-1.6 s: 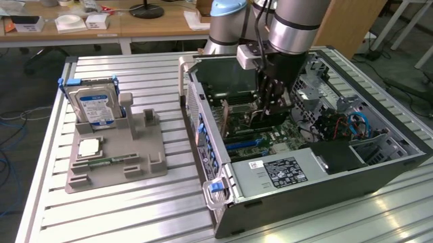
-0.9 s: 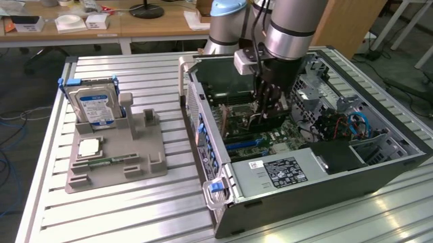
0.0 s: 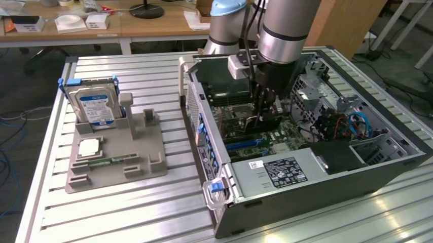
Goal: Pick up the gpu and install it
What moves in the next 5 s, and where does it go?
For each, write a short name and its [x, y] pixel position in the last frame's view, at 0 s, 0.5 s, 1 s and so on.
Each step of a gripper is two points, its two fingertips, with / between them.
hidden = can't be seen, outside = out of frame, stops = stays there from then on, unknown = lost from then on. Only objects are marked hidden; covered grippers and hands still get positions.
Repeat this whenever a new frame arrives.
black graphics card: [250, 126] [248, 127] [247, 128] [247, 128] [246, 129] [245, 130] [245, 130] stops
gripper: [256, 120]/[259, 125] [255, 122]/[258, 127] [254, 122]/[256, 127] [253, 124]/[256, 129] [252, 124]/[255, 129] [251, 125]/[254, 130] [250, 126]/[253, 131] stops

